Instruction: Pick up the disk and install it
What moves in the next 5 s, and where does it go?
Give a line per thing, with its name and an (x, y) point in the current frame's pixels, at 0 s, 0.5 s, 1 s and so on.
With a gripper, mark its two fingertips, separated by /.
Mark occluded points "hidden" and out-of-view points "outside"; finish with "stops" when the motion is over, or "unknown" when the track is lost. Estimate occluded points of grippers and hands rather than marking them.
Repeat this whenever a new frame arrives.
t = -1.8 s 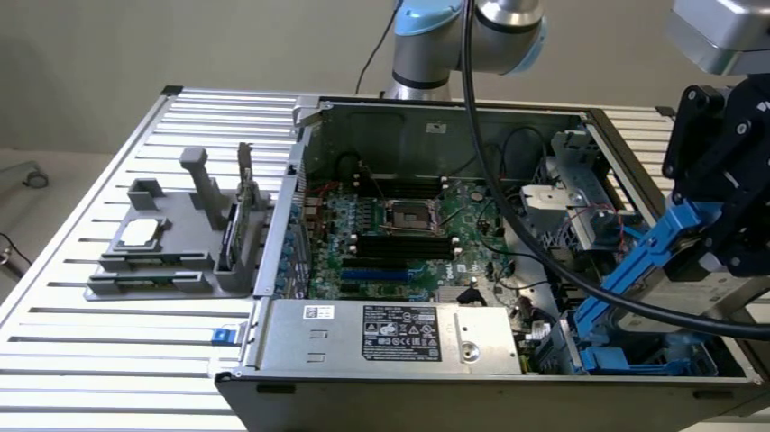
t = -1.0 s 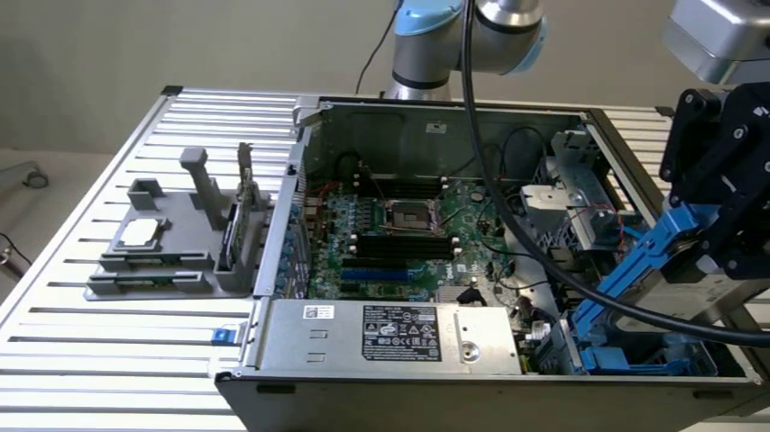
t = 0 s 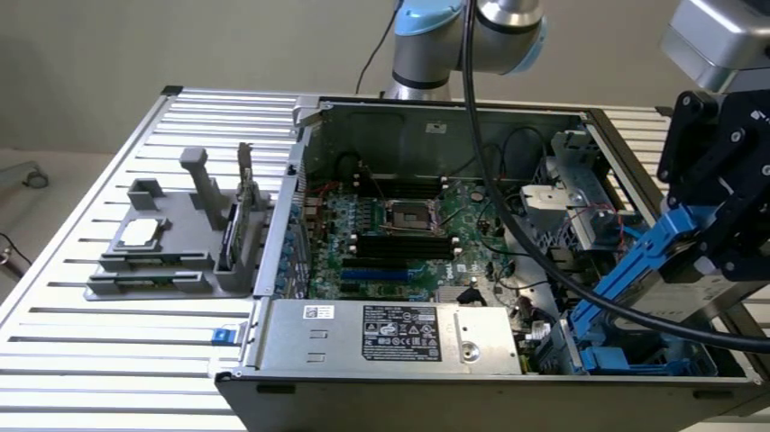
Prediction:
gripper: (660, 253)/(676, 281) (658, 255)/(674, 282) (658, 256)/(673, 282) (656, 257)/(672, 284) (655, 259)/(670, 286) (654, 261)/(669, 287) stops

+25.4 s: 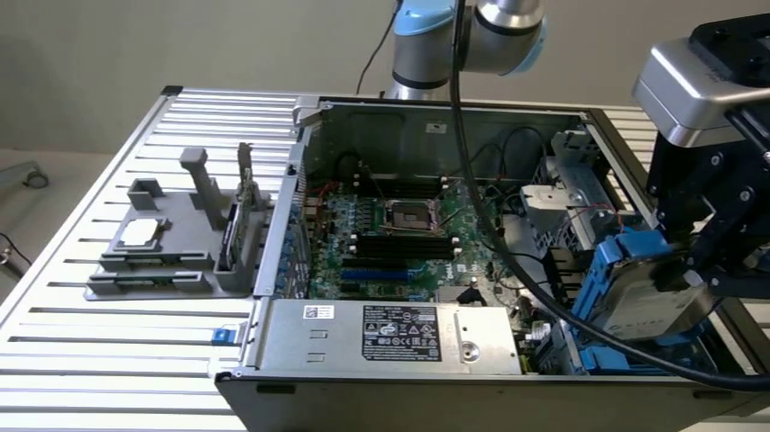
hard disk in blue caddy: (650, 290) (656, 286) (662, 284) (667, 282) (660, 287) stops
gripper: (653, 261)/(669, 288) (664, 257)/(680, 284) (673, 254)/(690, 281) (686, 249)/(703, 276) (695, 244)/(713, 272) (699, 243)/(717, 270) (699, 243)/(718, 270) (698, 244)/(716, 271) (694, 248)/(712, 275) stops

